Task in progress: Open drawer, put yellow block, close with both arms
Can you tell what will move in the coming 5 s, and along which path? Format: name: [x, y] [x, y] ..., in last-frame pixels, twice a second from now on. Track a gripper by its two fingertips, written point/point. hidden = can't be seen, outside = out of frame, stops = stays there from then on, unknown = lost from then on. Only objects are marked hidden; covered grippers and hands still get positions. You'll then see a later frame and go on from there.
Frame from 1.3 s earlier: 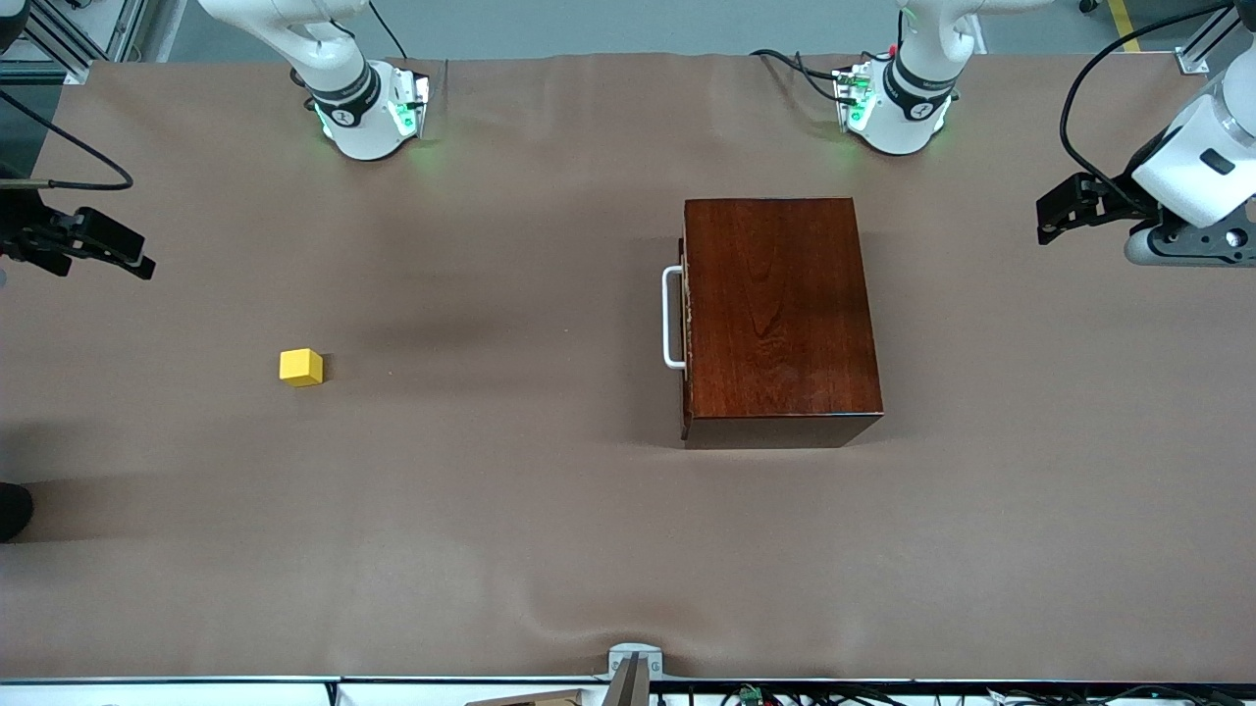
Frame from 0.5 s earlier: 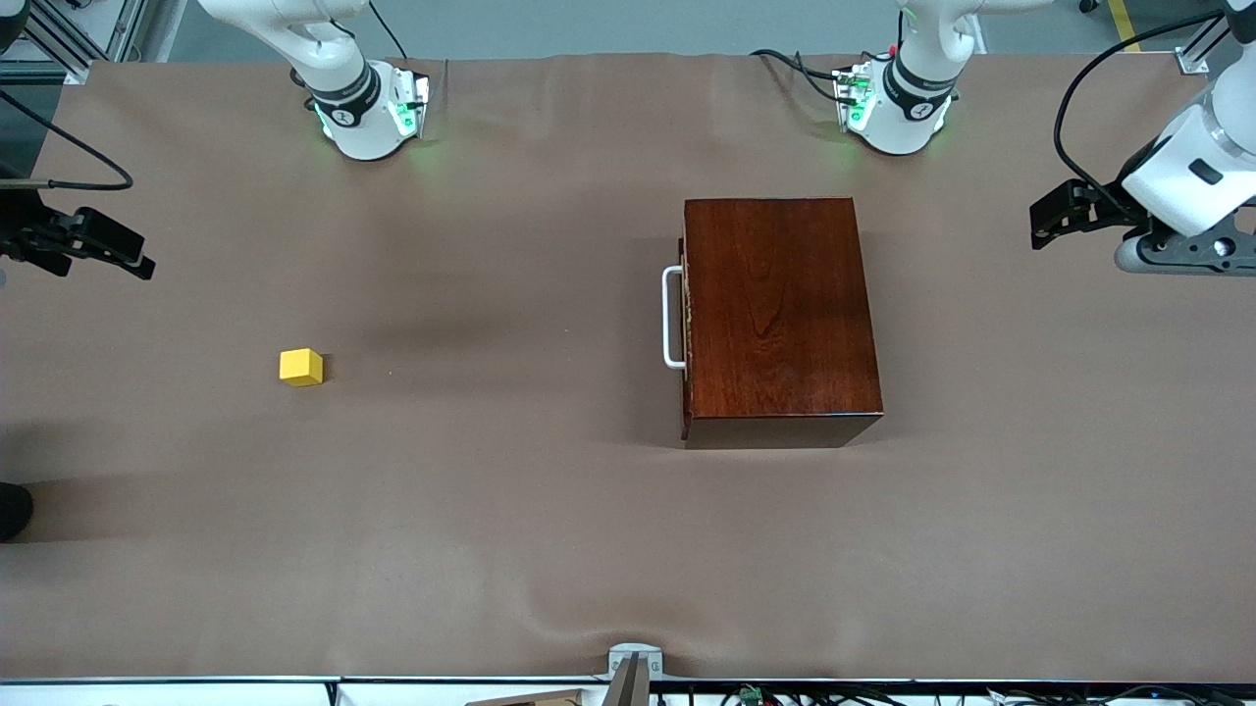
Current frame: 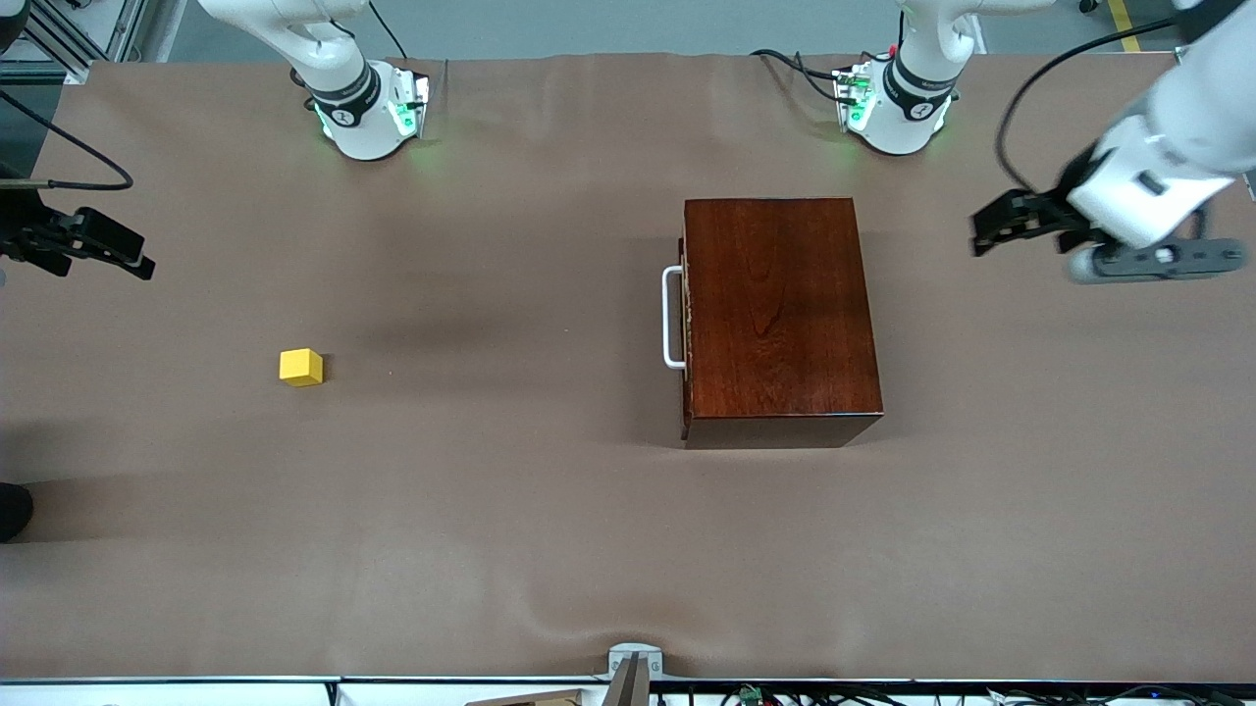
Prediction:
robot's left gripper: [981, 249]/[1060, 247] [790, 268]/[863, 253] [663, 282]/[732, 264] [597, 298]/[662, 283] [581, 313]/[642, 301] [598, 328]/[656, 317] [611, 325]/[666, 317] [617, 324]/[671, 316] [615, 324]/[668, 315] [606, 326]/[659, 316] [601, 329]/[653, 316]

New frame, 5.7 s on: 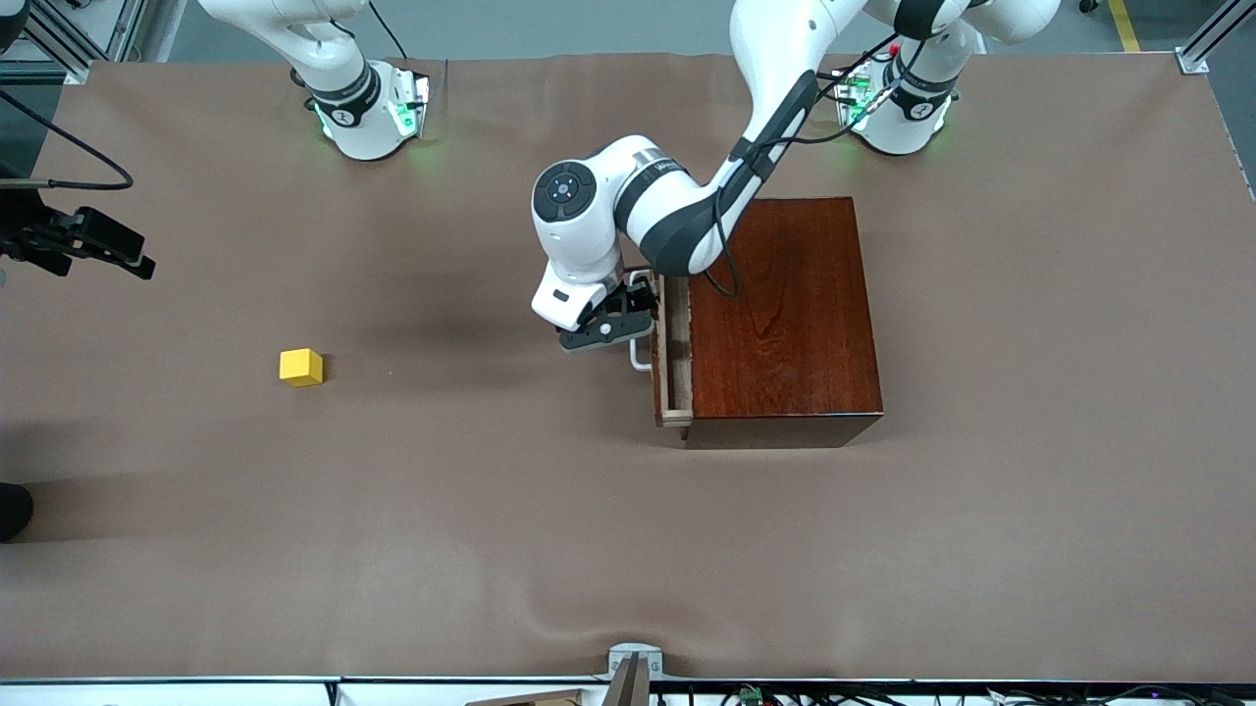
wooden drawer with white handle: [740, 322] [737, 322] [734, 322] [723, 322] [702, 323] [683, 324] stops
robot's left gripper: [582, 332]/[635, 318] [575, 333]/[628, 320] [574, 333]/[627, 320] [573, 333]/[627, 320] [550, 330]/[605, 321] [516, 325]/[572, 320] [509, 323]/[565, 319] [502, 334]/[561, 327] [578, 411]/[628, 378] [705, 484]/[737, 435] [822, 487]/[854, 439]
robot's right gripper: [71, 269]/[148, 272] [71, 269]/[148, 272] [71, 269]/[148, 272] [71, 269]/[148, 272] [71, 269]/[148, 272] [71, 269]/[148, 272] [71, 269]/[148, 272] [71, 269]/[148, 272] [71, 269]/[148, 272] [41, 271]/[119, 272] [141, 330]/[206, 325]

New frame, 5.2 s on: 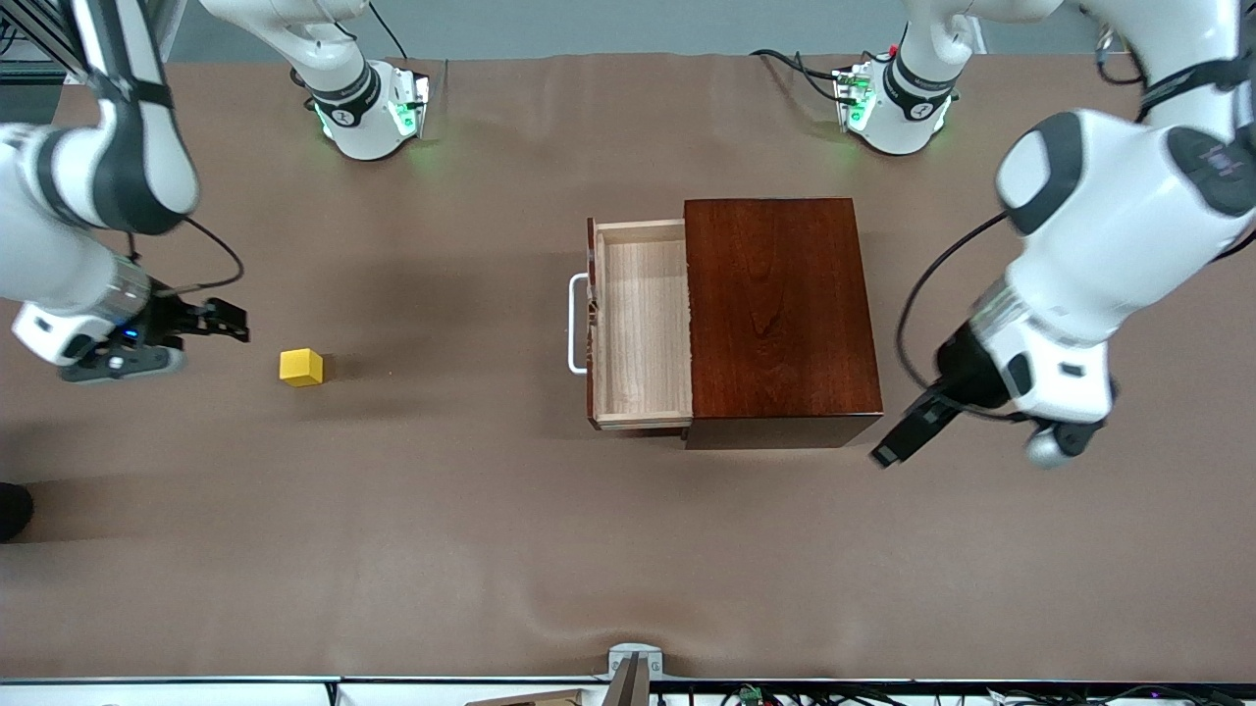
yellow block: [300, 367] [300, 367] [300, 367] [299, 367] [280, 363] [182, 337] [246, 324] [463, 327] [596, 336] [616, 355] [634, 371]
robot's left gripper: [879, 462]/[916, 420] [965, 357]/[1024, 342] [1008, 286]/[1084, 292] [1072, 242]/[1151, 248] [1096, 251]/[1180, 251] [1098, 257]/[1182, 256] [1093, 261]/[1177, 260] [1091, 263]/[1174, 262] [1090, 265]/[1172, 265] [1084, 276]/[1164, 271] [1048, 289]/[1123, 272]
robot's right gripper: [183, 346]/[243, 336] [244, 371]/[297, 359] [264, 377]/[314, 367] [276, 377]/[317, 368] [275, 373]/[305, 367] [172, 342]/[209, 337] [229, 325]/[269, 325] [456, 328]/[496, 333] [585, 339]/[621, 345] [610, 360]/[645, 366] [618, 369]/[651, 375]

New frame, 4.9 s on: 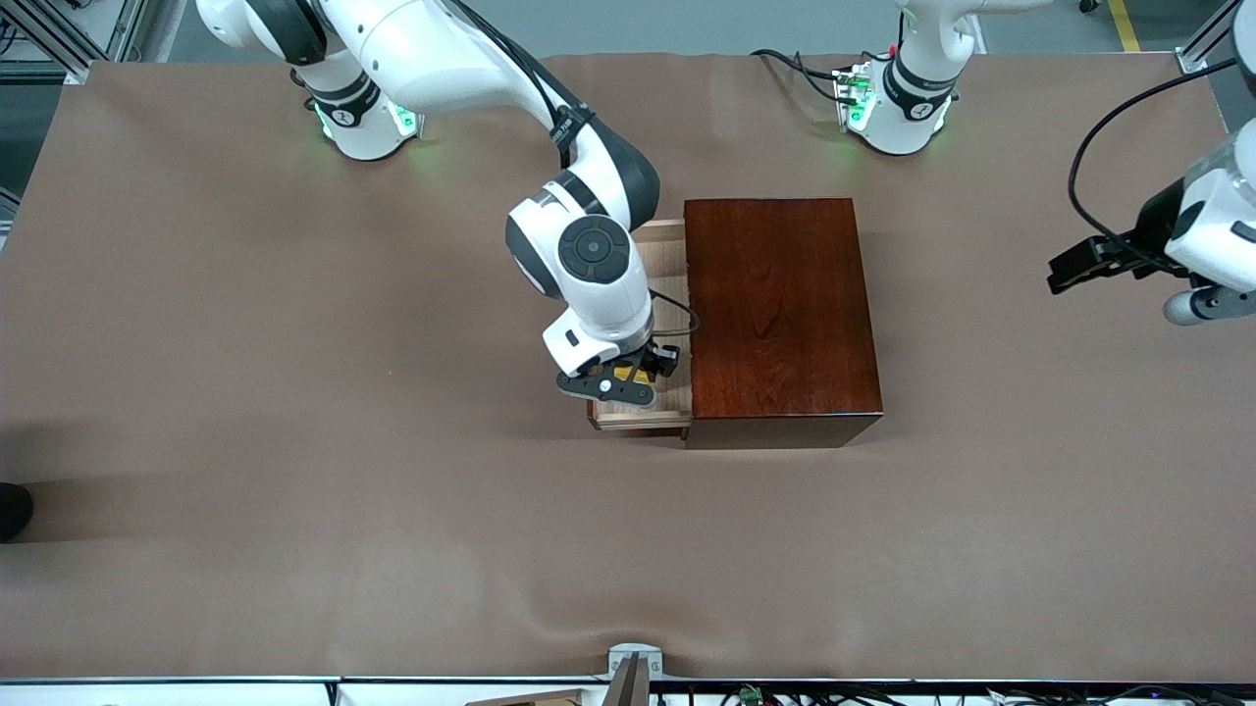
robot's left gripper: [1054, 287]/[1131, 272] [1005, 310]/[1070, 279] [930, 336]/[982, 291] [878, 353]/[921, 301] [811, 362]/[843, 304] [757, 371]/[779, 310] [700, 369]/[705, 306] [662, 360]/[657, 299] [581, 324]/[587, 268] [561, 334]/[568, 281] [568, 339]/[574, 288]
robot's right gripper: [618, 369]/[651, 375] [612, 365]/[662, 374] [597, 318]/[658, 329] [440, 293]/[511, 305] [189, 315]/[266, 317] [83, 301]/[159, 303] [63, 285]/[143, 289] [58, 278]/[139, 283] stops

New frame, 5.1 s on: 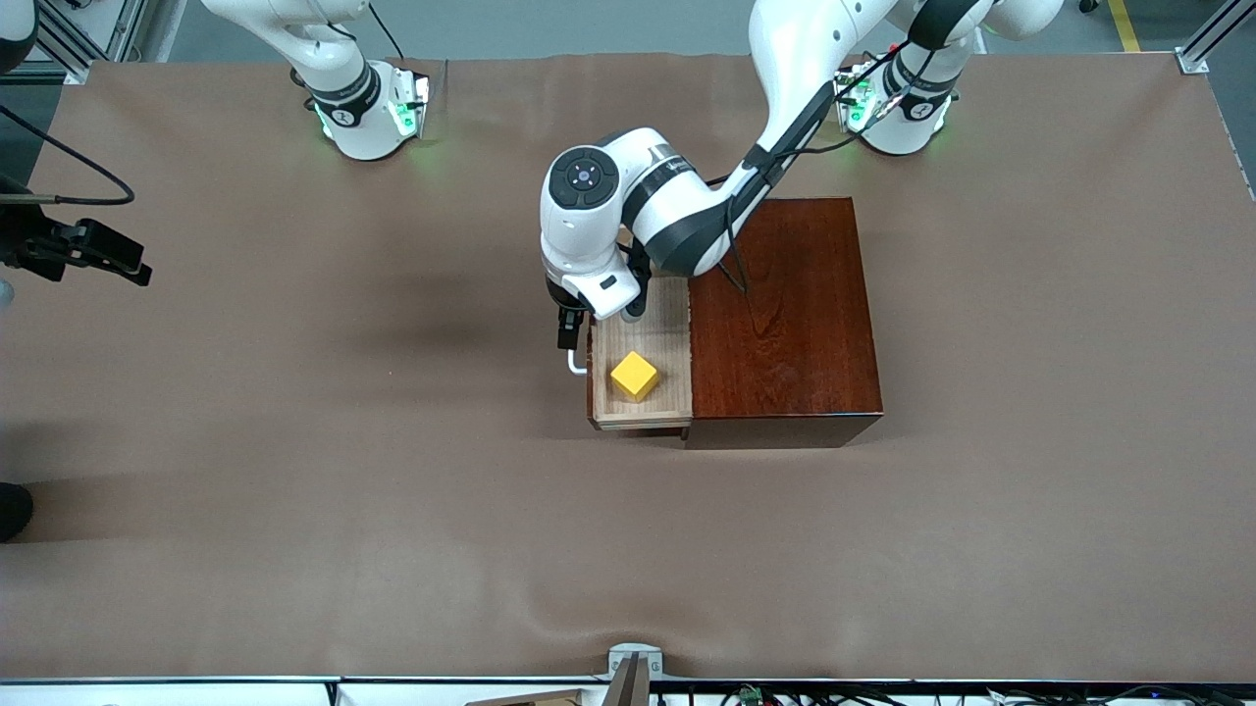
yellow block: [634, 375] [644, 374] [656, 373] [680, 373] hidden hidden hidden hidden hidden hidden hidden
wooden drawer with white handle: [675, 324] [685, 323] [697, 322] [722, 322] [749, 321] [767, 320] stops
robot's left gripper: [568, 339]/[574, 288] [576, 335]/[582, 283] [600, 335]/[602, 281] [627, 339]/[625, 285] [666, 347]/[658, 293] [682, 349]/[672, 295] [677, 346]/[667, 291] [668, 335]/[666, 276] [779, 403]/[773, 337] [924, 448]/[915, 376] [1043, 451]/[1038, 377]

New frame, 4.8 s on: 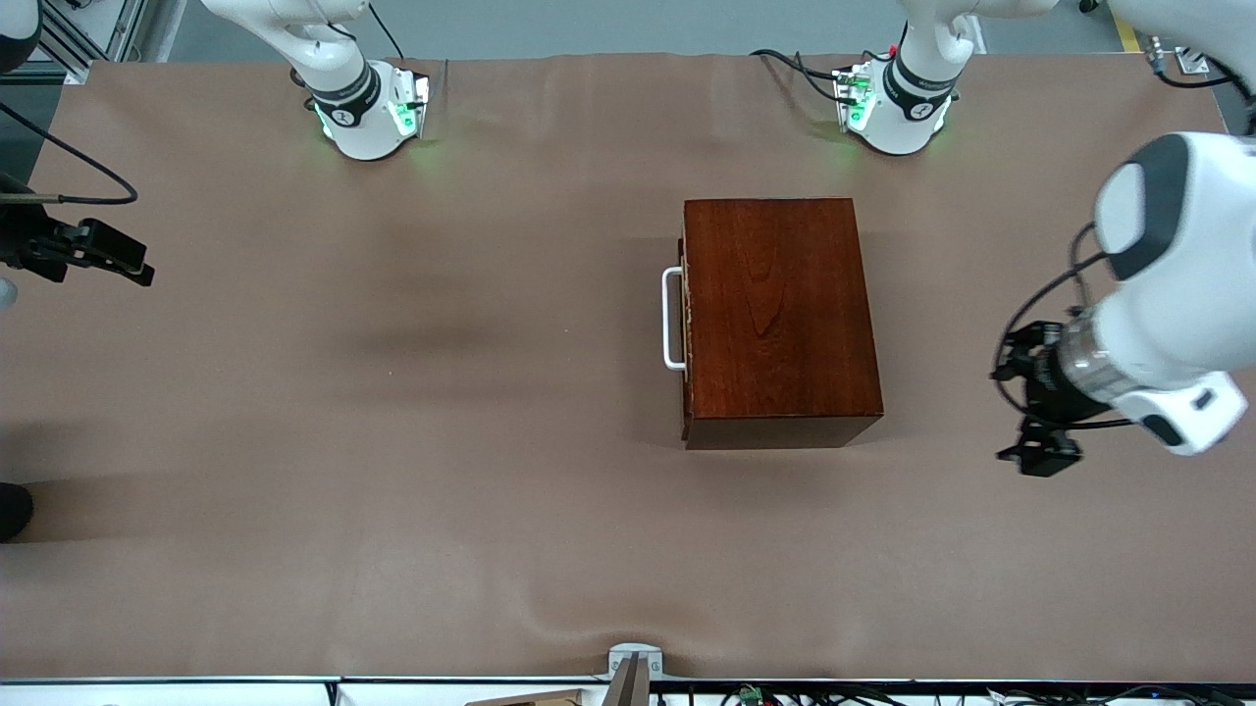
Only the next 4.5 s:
robot's left gripper: [1005, 455]/[997, 381] [1077, 436]/[1078, 364] [1070, 350]/[1096, 290] [1085, 303]/[1139, 264] [1075, 283]/[1150, 270] [1052, 257]/[1134, 257] stops

